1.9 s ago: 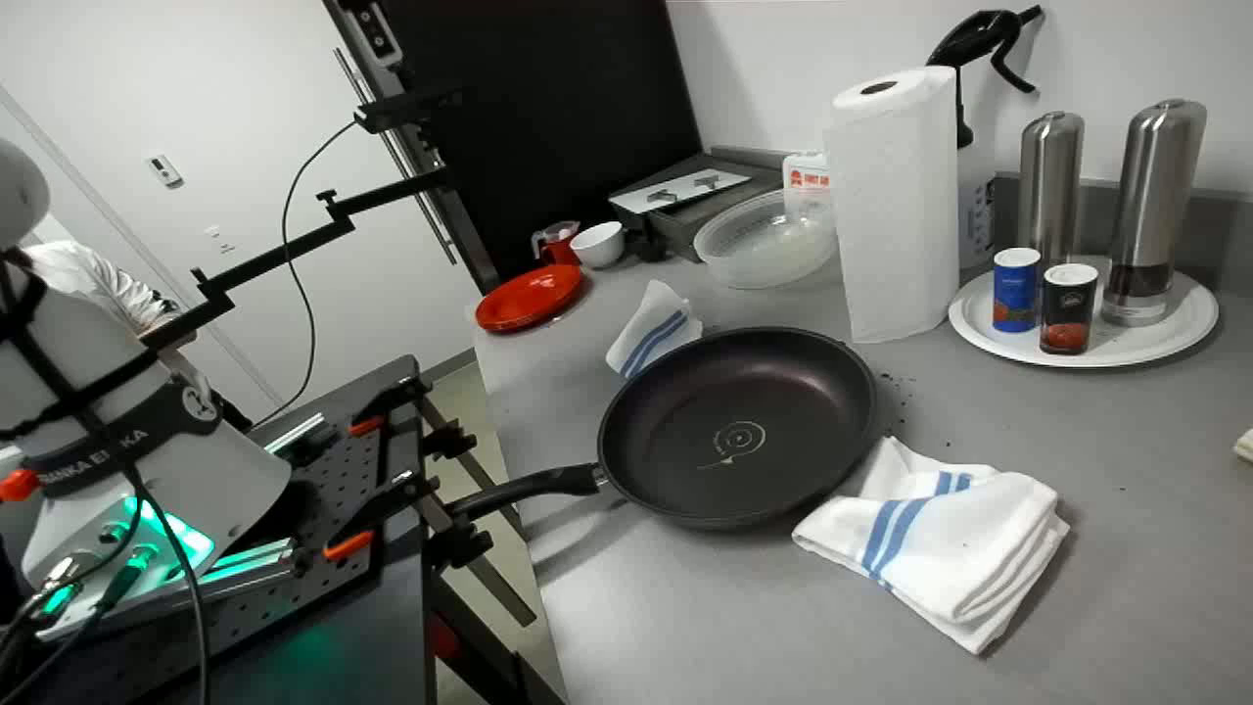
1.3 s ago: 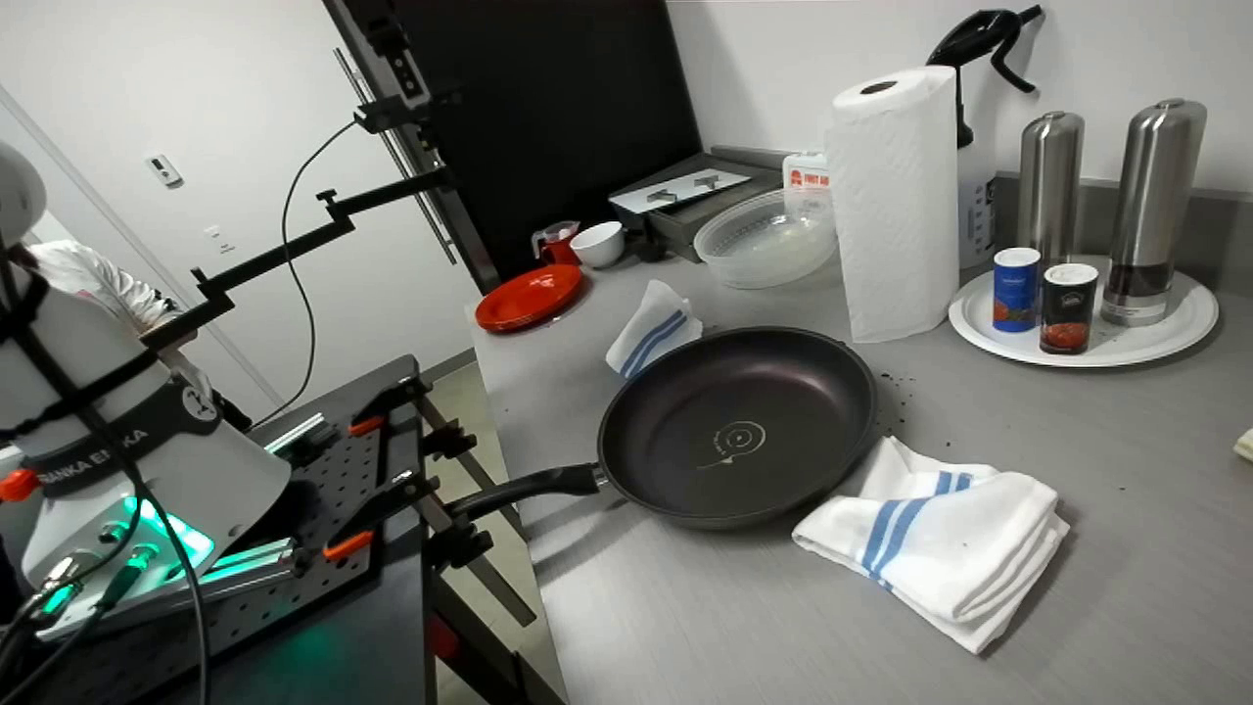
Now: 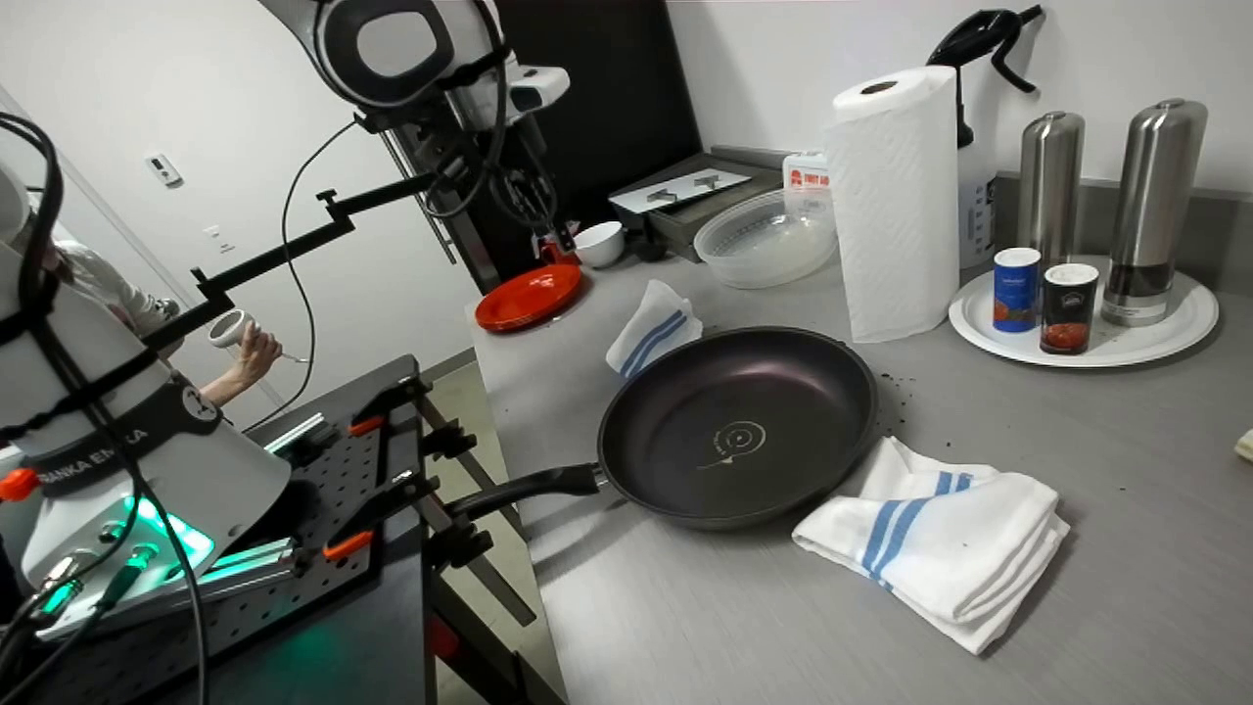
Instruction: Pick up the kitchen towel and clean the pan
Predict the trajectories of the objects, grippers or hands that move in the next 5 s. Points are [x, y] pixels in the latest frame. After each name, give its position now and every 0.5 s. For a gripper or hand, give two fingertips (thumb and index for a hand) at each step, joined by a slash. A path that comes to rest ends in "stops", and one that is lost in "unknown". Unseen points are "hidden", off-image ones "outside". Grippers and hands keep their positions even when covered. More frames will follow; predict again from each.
white towel with blue stripes: [654, 333] [654, 333] [654, 333] [654, 333] [654, 333] [654, 333] [654, 332] [655, 328] [655, 323] [650, 300] [650, 237]
human hand: [251, 325]/[268, 337] [271, 342]/[285, 352] [275, 354]/[289, 363] [280, 352]/[294, 360] [290, 354]/[304, 362] [308, 362]/[321, 369] [316, 354]/[328, 362] [310, 351]/[322, 359] [296, 344]/[309, 352] [228, 315]/[242, 323] [165, 307]/[180, 307]
gripper: [571, 250]/[547, 235] [630, 272]/[603, 256] [667, 298]/[639, 280] [665, 320]/[639, 300] [652, 319]/[628, 298] [647, 339]/[626, 316] [650, 350]/[630, 327] [652, 353]/[638, 337] [652, 341]/[648, 336] [644, 318]/[640, 314] [644, 246]/[640, 243]

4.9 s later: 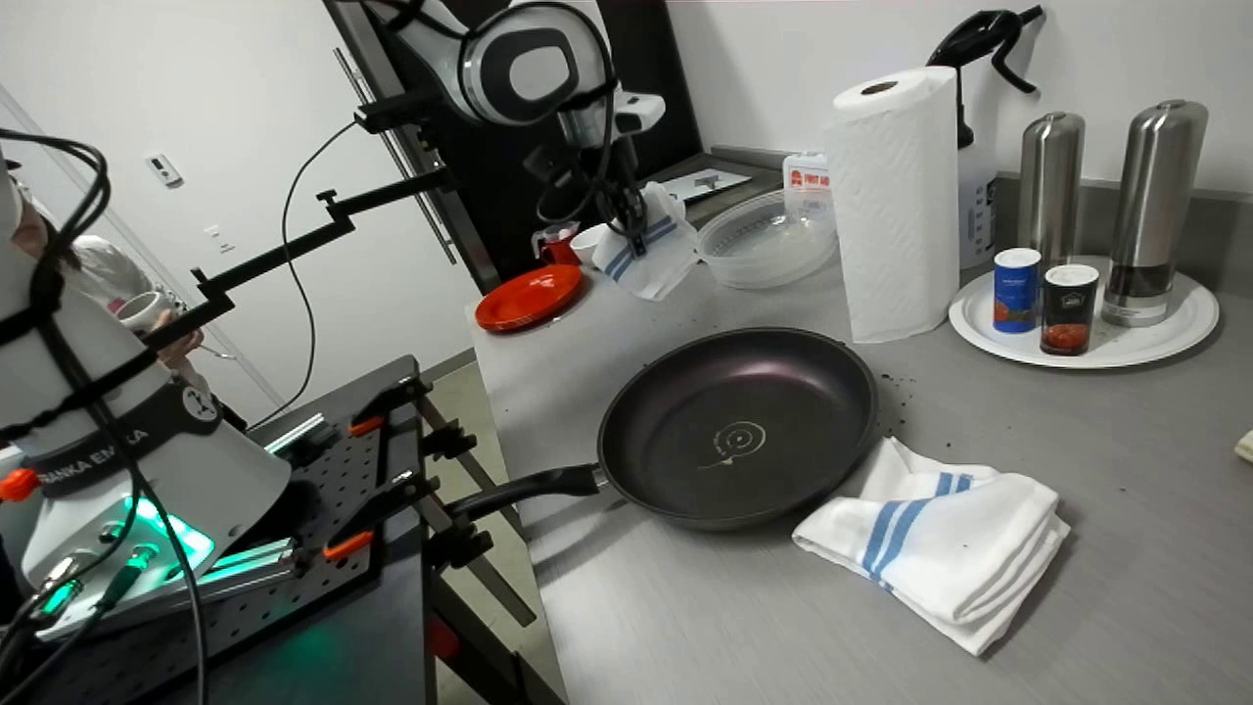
white towel with blue stripes: [648, 241] [659, 208] [667, 199] [671, 231] [680, 280] [681, 320] [681, 333] [685, 348] [688, 364] [691, 377] [693, 383]
gripper: [642, 255]/[638, 252] [655, 210]/[650, 207] [661, 212]/[657, 208] [662, 246]/[660, 240] [672, 292]/[669, 285] [672, 328]/[670, 321] [673, 339]/[671, 332] [679, 357]/[678, 350] [679, 375]/[678, 367] [682, 382]/[680, 374] [684, 389]/[682, 381]

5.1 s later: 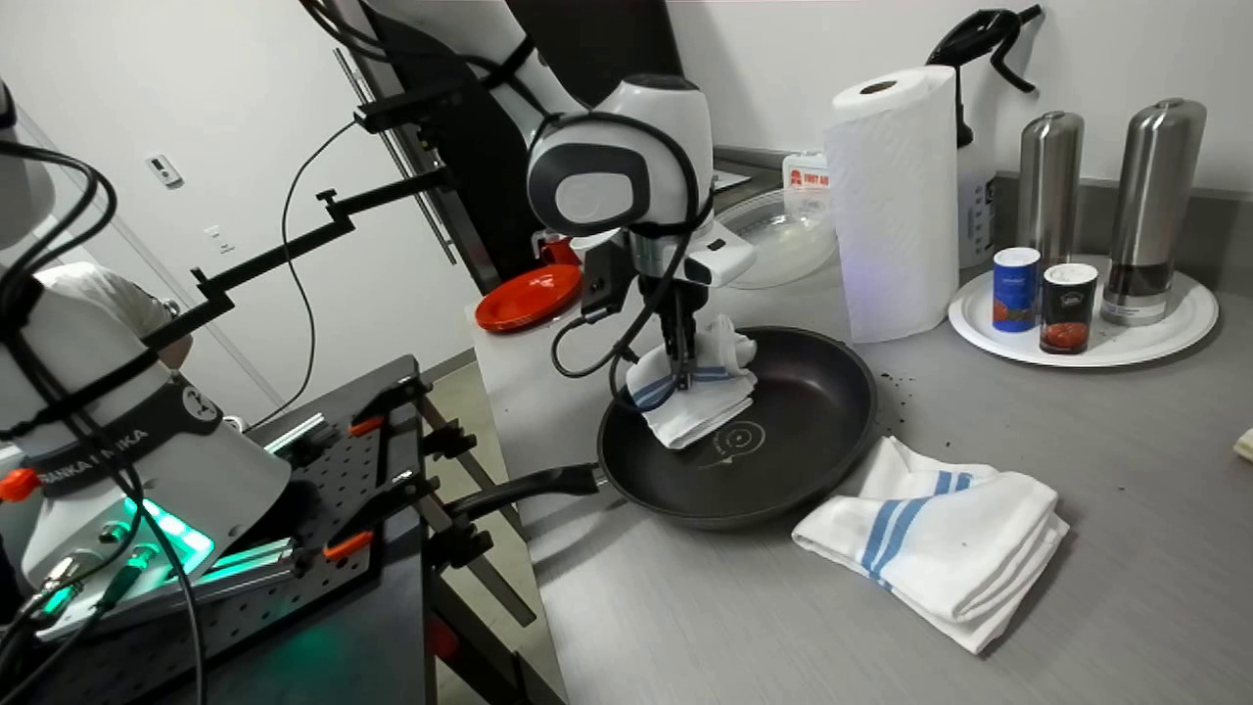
white towel with blue stripes: [693, 384] [695, 391] [709, 405] [744, 414] [789, 425] [814, 414] [831, 350] [789, 250] [657, 243] [575, 265] [585, 282]
human hand: outside outside outside outside outside outside outside [161, 339]/[178, 347] [231, 307]/[247, 315] [272, 305]/[286, 311] [300, 321]/[313, 327]
gripper: [683, 389]/[682, 382] [685, 400]/[684, 393] [701, 417]/[699, 409] [737, 429]/[734, 421] [785, 448]/[781, 441] [832, 451]/[826, 445] [839, 383]/[833, 378] [789, 262]/[783, 261] [654, 258]/[651, 256] [571, 274]/[569, 272] [583, 292]/[582, 289]

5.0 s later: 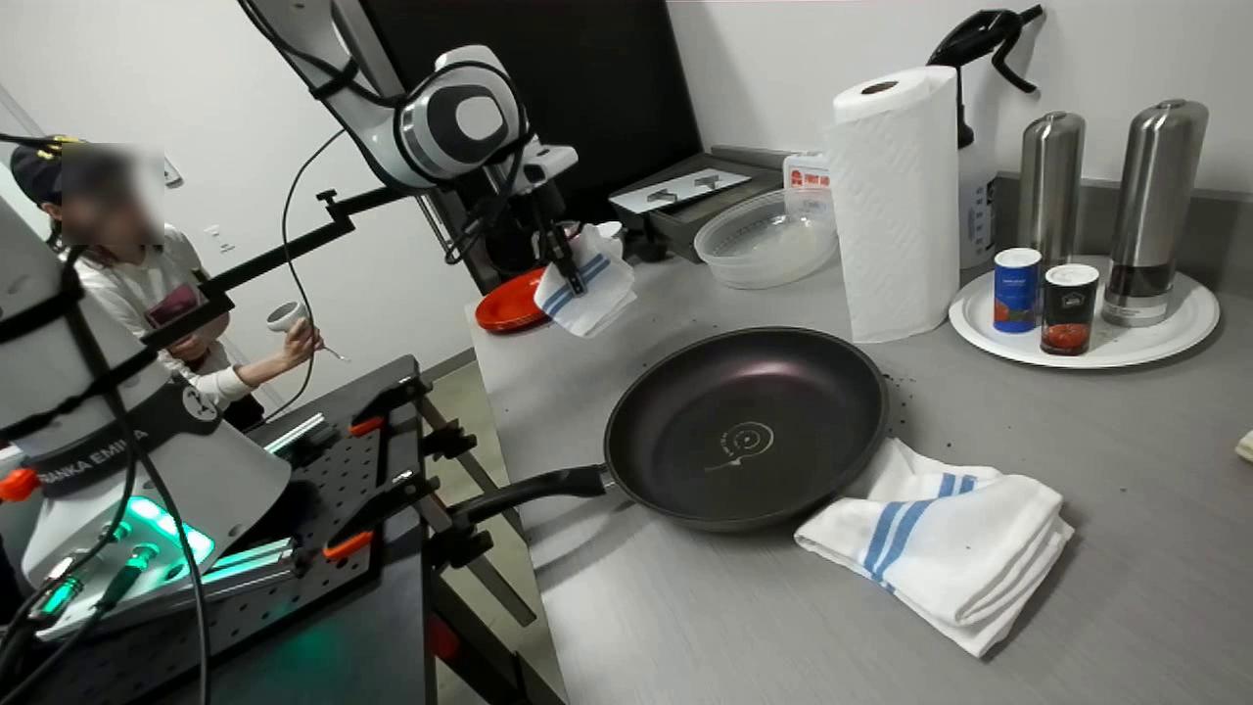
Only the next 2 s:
white towel with blue stripes: [585, 282] [628, 308] [655, 323] [663, 333] [664, 335]
human hand: [300, 321]/[313, 327] [307, 343]/[319, 351] [292, 357]/[305, 362] [262, 354]/[277, 358] [193, 345]/[210, 349]
gripper: [583, 292]/[582, 289] [625, 316]/[624, 313] [656, 336]/[655, 333] [657, 346]/[653, 334] [637, 314]/[631, 291]

